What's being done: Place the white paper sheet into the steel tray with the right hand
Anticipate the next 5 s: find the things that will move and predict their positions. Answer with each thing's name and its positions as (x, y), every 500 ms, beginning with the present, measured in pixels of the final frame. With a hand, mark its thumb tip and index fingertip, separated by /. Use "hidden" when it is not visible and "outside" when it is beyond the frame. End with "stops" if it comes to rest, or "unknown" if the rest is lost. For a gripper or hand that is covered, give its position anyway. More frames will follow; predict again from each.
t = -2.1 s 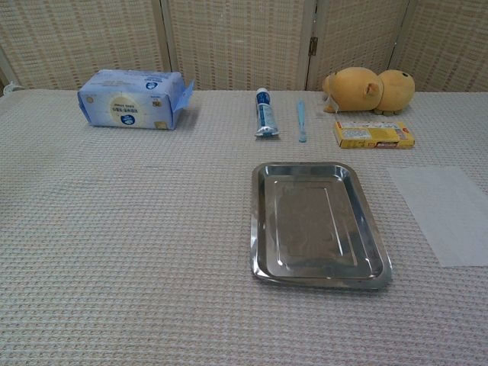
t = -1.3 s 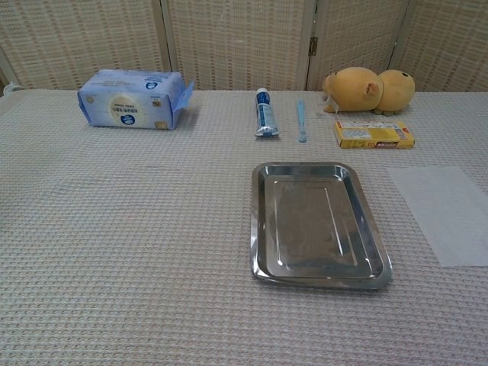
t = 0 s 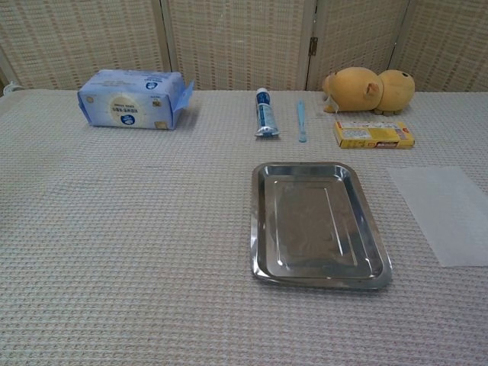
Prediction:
white paper sheet: (453, 213) (453, 213) (452, 213) (450, 210) (450, 209) (449, 210) (446, 205) (446, 189) (444, 161) (413, 117) (352, 120)
right robot hand: outside outside outside (486, 251)/(478, 223) (486, 244)/(485, 228) (486, 239)/(486, 229) (486, 231)/(486, 226) (486, 201)/(486, 196) (478, 154)/(481, 150) (430, 90)/(447, 90) (370, 98)/(389, 101)

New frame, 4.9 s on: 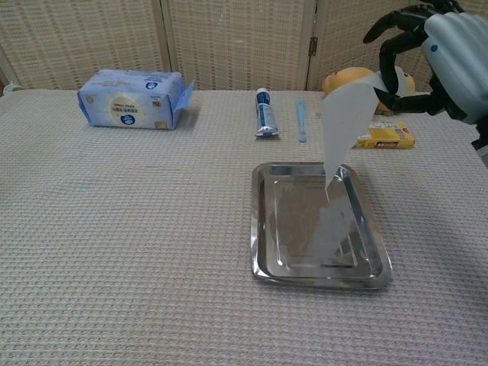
white paper sheet: (355, 114) (338, 143) (340, 188) (324, 210) (319, 221) (316, 217) (312, 212) (311, 220) stops
right robot hand: (374, 88)/(393, 92) (355, 135)/(371, 136) (386, 197)/(403, 197) (371, 233)/(385, 231) (363, 249)/(379, 247) (351, 247)/(368, 246) (341, 247)/(355, 245) (340, 261)/(353, 256) (339, 263)/(342, 240) (340, 258)/(314, 172) (331, 259)/(306, 181)

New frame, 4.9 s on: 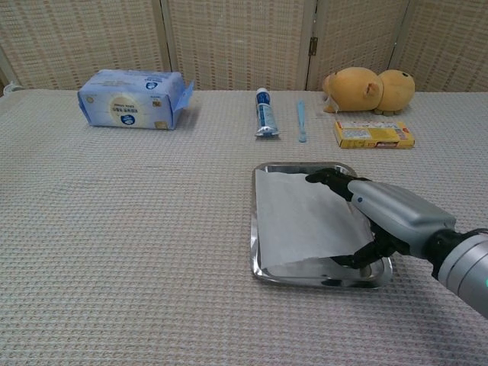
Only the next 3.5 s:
right robot hand: (332, 259)/(306, 178) (331, 257)/(306, 190) (334, 251)/(305, 187) (338, 248)/(305, 188) (339, 254)/(303, 194) (351, 263)/(306, 199) (342, 252)/(292, 180) (405, 217)/(360, 128)

